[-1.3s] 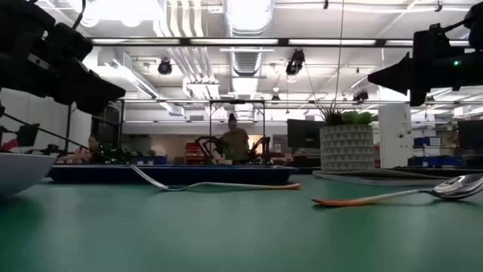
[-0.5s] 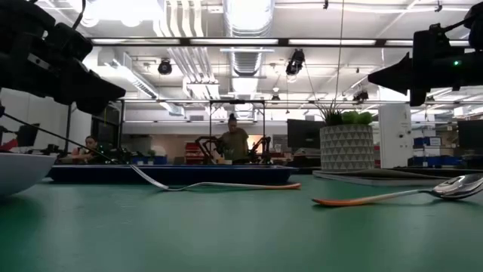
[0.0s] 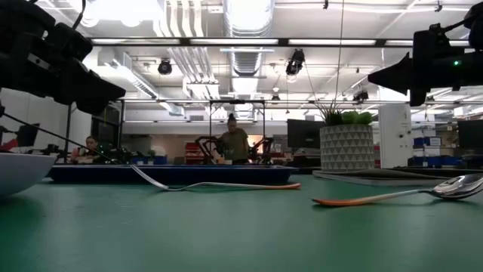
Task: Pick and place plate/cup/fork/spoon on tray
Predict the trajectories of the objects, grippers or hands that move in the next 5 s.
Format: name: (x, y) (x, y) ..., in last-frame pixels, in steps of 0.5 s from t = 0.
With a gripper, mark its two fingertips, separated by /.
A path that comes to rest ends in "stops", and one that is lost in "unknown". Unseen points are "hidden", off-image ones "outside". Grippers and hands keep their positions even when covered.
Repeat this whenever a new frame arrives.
robot's left gripper: (121, 97)/(121, 97) (121, 97)/(121, 97) (121, 97)/(121, 97) outside outside (172, 45)/(172, 45) (130, 15)/(130, 15) outside outside outside outside
robot's right gripper: (367, 88)/(367, 88) (367, 88)/(367, 88) (367, 88)/(367, 89) (367, 86)/(367, 87) (369, 45)/(369, 46) (348, 29)/(348, 30) (334, 37)/(335, 38) (330, 46)/(331, 47) (338, 25)/(337, 26) stops

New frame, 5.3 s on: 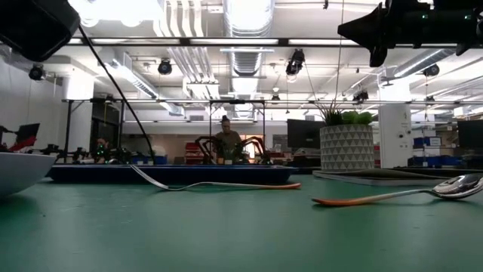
pale grey plate: (11, 173) (13, 173) (16, 174) (18, 137) (62, 74) (127, 84) (150, 126) (139, 149) (144, 157) (139, 161) (136, 163)
robot's left gripper: outside outside outside outside outside (163, 63)/(163, 63) (149, 120)/(149, 120) (158, 138)/(158, 138) (160, 151)/(160, 151) (158, 154)/(158, 154) (156, 156)/(156, 156)

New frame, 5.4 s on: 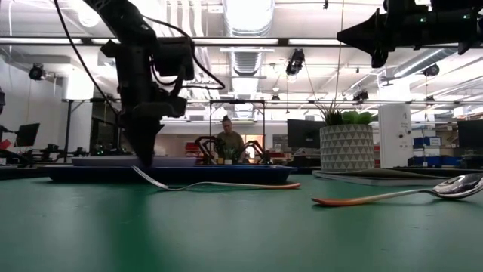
robot's left gripper: (149, 161)/(150, 161) (155, 149)/(157, 149) (150, 70)/(153, 64) (141, 12)/(142, 3) outside (24, 40)/(25, 24) (27, 105)/(24, 96) (94, 111)/(92, 106) (123, 79)/(122, 77) (129, 57)/(128, 55) (131, 41)/(129, 40)
robot's right gripper: (336, 35)/(336, 36) (336, 36)/(336, 36) (336, 40)/(336, 40) (336, 42)/(336, 43) (336, 45)/(336, 45) (336, 45)/(336, 45) (336, 50)/(336, 51) (336, 50)/(336, 50) (321, 28)/(321, 29) (279, 16)/(279, 17) (251, 38)/(251, 39)

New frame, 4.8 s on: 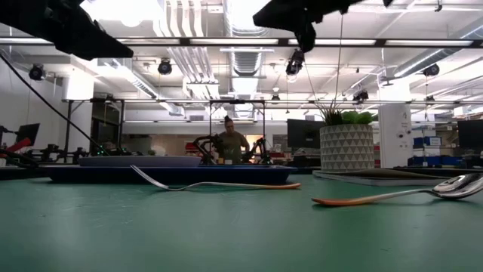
spoon with orange handle: (408, 192) (408, 192) (408, 192) (408, 192) (408, 192) (408, 192) (407, 192) (405, 169) (332, 105) (277, 91) (264, 121)
robot's left gripper: (129, 49)/(128, 47) (134, 25)/(132, 24) (135, 19)/(135, 19) (135, 19)/(135, 19) (136, 20)/(135, 20) (138, 21)/(138, 21) (139, 22)/(139, 22) (137, 17)/(137, 17) (129, 4)/(129, 3) stops
robot's right gripper: (251, 18)/(251, 19) (260, 62)/(261, 63) (348, 105)/(348, 106) (382, 94)/(383, 97) (415, 141)/(399, 150) (419, 177)/(402, 180) (421, 203)/(406, 202) (417, 196)/(416, 196) (333, 98)/(333, 98) (254, 81)/(254, 81) (240, 123)/(240, 123)

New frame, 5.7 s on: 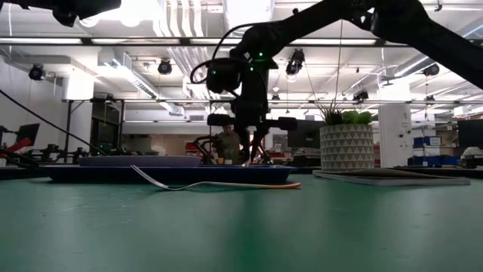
robot's right gripper: (247, 162)/(247, 162) (248, 168)/(248, 168) (254, 177)/(252, 177) (250, 173)/(239, 171) (230, 136)/(224, 132) (227, 137)/(227, 137) (235, 159)/(235, 159) (251, 165)/(251, 165) (248, 162)/(248, 162) (251, 164)/(251, 164) (252, 170)/(252, 170)

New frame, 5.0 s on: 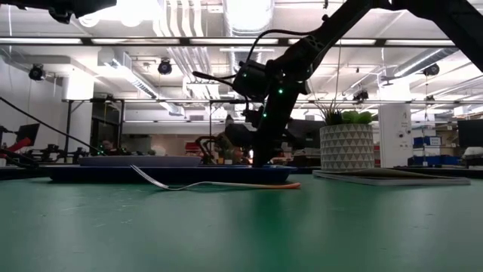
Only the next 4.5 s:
robot's left gripper: (114, 4)/(114, 2) (114, 3)/(114, 2) (114, 3)/(114, 2) (114, 3)/(114, 2) (114, 3)/(114, 2) (114, 2)/(114, 0) (115, 4)/(115, 2) outside outside outside
robot's right gripper: (252, 170)/(252, 170) (251, 170)/(251, 170) (227, 164)/(227, 164) (242, 175)/(242, 175) (248, 176)/(248, 176) (241, 169)/(241, 169) (235, 159)/(235, 159) (233, 155)/(233, 155) (233, 160)/(233, 160) (236, 165)/(236, 165)

